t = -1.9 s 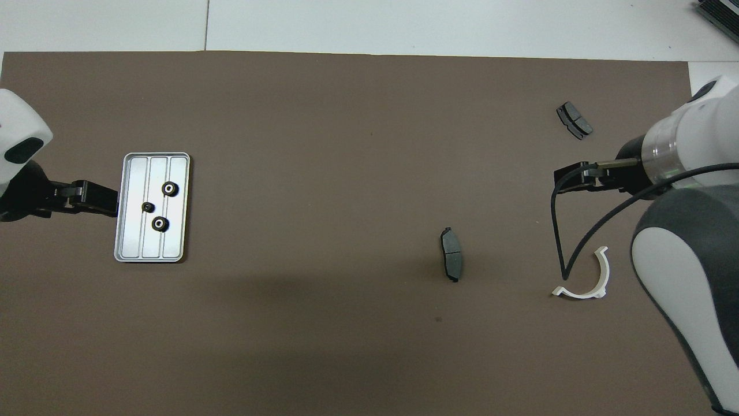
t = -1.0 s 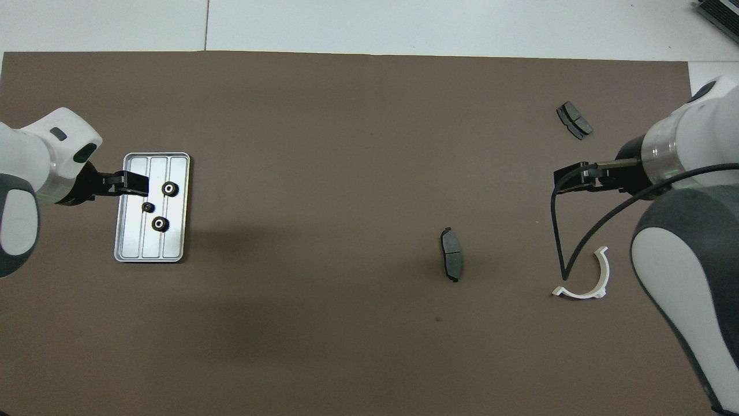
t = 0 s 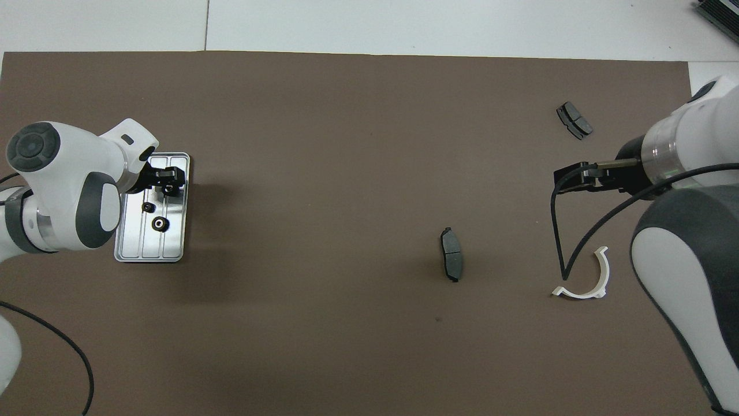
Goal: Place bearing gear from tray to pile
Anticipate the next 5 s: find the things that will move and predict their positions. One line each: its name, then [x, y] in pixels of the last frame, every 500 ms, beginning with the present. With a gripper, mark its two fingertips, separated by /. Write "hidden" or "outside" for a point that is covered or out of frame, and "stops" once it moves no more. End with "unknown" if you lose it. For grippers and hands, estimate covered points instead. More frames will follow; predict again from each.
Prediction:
black bearing gear: [170, 188] [170, 188] [190, 186] [247, 180] hidden [327, 221] [327, 221] [327, 221] hidden hidden hidden
robot's left gripper: [177, 180]/[148, 182] [174, 186]/[159, 188] [176, 181]/[161, 183] [286, 185]/[271, 191] [333, 215]/[318, 220] [287, 171]/[247, 188] [170, 172]/[130, 181] [165, 195]/[136, 203] [160, 204]/[140, 209] [156, 205]/[146, 208] [153, 192]/[143, 195]
robot's right gripper: [619, 185]/[561, 186] [619, 185]/[561, 186] [620, 185]/[562, 186] [620, 185]/[562, 186] [621, 185]/[563, 186] [587, 172]/[531, 171] [482, 171]/[434, 165] [420, 186]/[374, 181] [369, 206]/[326, 200] [350, 208]/[310, 201] [348, 208]/[308, 202]

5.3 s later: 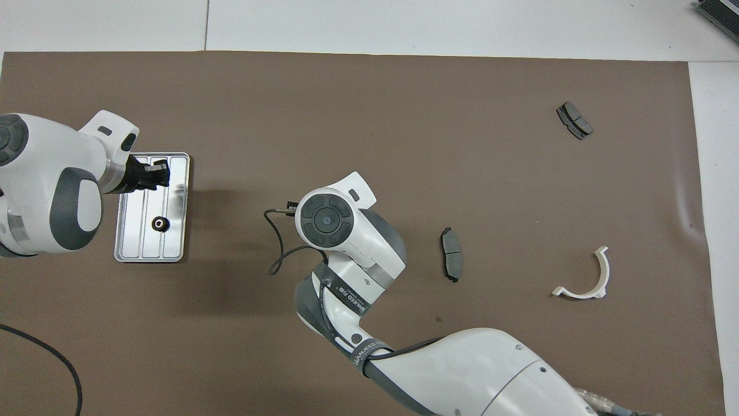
small black bearing gear: [152, 185] [203, 186] [223, 184] [227, 184] [223, 182] [218, 181] [221, 183] [223, 182] hidden hidden [334, 202]
robot's left gripper: [164, 179]/[154, 183] [217, 180]/[207, 184] [238, 177]/[229, 181] [238, 176]/[229, 180] [233, 175]/[224, 179] [230, 174]/[221, 178] [231, 174]/[222, 178] [231, 173]/[222, 178] [278, 176]/[269, 180] [337, 198]/[327, 202] [325, 175]/[292, 190]
robot's right gripper: [345, 215]/[305, 210] [344, 220]/[306, 214] [344, 220]/[305, 214] [344, 212]/[306, 202] [343, 213]/[306, 203] [352, 222]/[314, 218] [342, 219]/[327, 218] [348, 213]/[333, 212] [431, 165]/[416, 164] [507, 170]/[492, 171] [557, 175]/[542, 176]

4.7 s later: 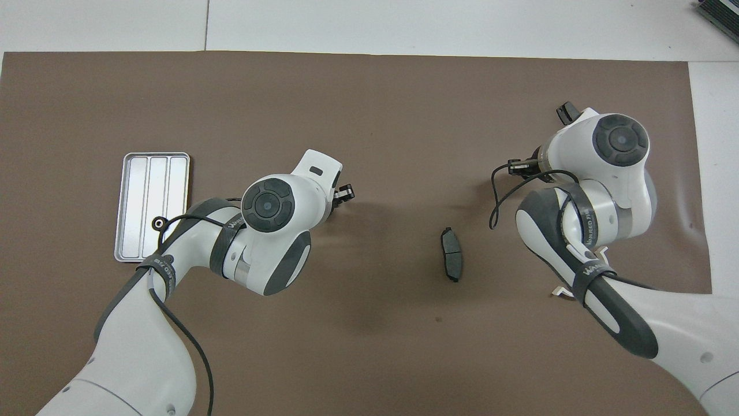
black bearing gear: [161, 224] hidden [161, 224] [161, 224] [161, 224] [161, 224] [160, 220] [159, 202] [174, 193] [188, 188] [239, 188]
robot's left gripper: [337, 197]/[323, 202] [279, 150]/[242, 167] [169, 161]/[129, 169] [170, 208]/[137, 211] [171, 216]/[146, 218] [171, 220]/[150, 221] [168, 218]/[153, 219] [163, 195]/[147, 197] [185, 181]/[170, 185] [188, 183]/[173, 186] [252, 182]/[237, 188]
robot's right gripper: [534, 169]/[519, 170] [573, 180]/[557, 180] [584, 184]/[566, 183] [571, 162]/[531, 163] [486, 162]/[441, 160] [408, 172]/[366, 169] [368, 185]/[330, 181] [348, 195]/[320, 193] [344, 200]/[325, 199] [340, 201]/[330, 201] [380, 177]/[370, 176]

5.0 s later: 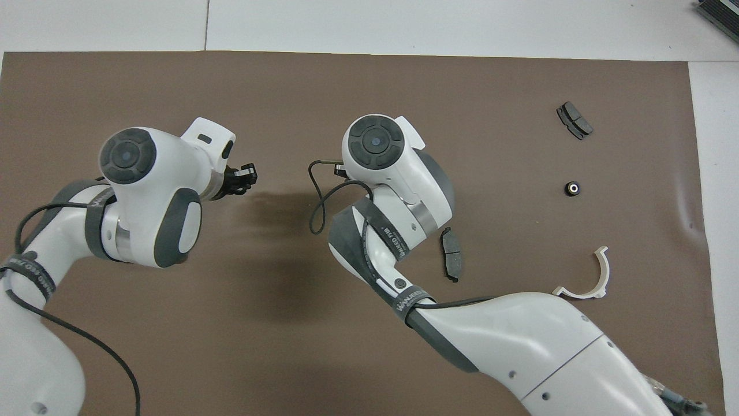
black bearing gear: [239, 188] hidden hidden hidden [356, 230] [356, 230] [356, 230] hidden hidden hidden [421, 181]
robot's left gripper: [246, 182]/[231, 187] [329, 208]/[314, 213] [357, 223]/[342, 226] [373, 218]/[338, 226] [301, 165]/[260, 179] [163, 162]/[115, 171] [126, 184]/[69, 191] [129, 210]/[72, 216] [127, 209]/[70, 215] [121, 206]/[63, 213] [114, 205]/[56, 213]
robot's right gripper: [376, 178]/[366, 177] [474, 171]/[464, 171] [521, 217]/[511, 216] [528, 241]/[515, 240] [529, 209]/[487, 207] [454, 195]/[411, 190] [391, 213]/[350, 207] [377, 220]/[341, 215] [371, 222]/[350, 220] [366, 223]/[354, 222] [401, 190]/[389, 187]

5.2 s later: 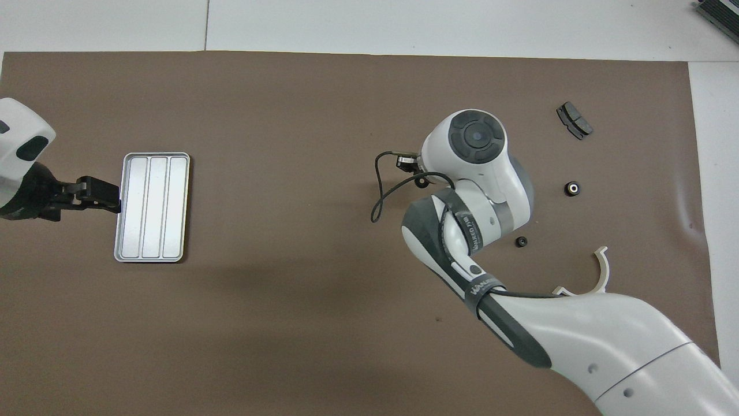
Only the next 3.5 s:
black bearing gear: [421, 181] [507, 156] [518, 158] stops
robot's right gripper: [431, 173]/[419, 171] [515, 149]/[503, 148] [533, 148]/[515, 146] [559, 134]/[518, 129] [608, 135]/[557, 130] [644, 169]/[584, 164] [642, 179]/[582, 175] [642, 193]/[582, 188]

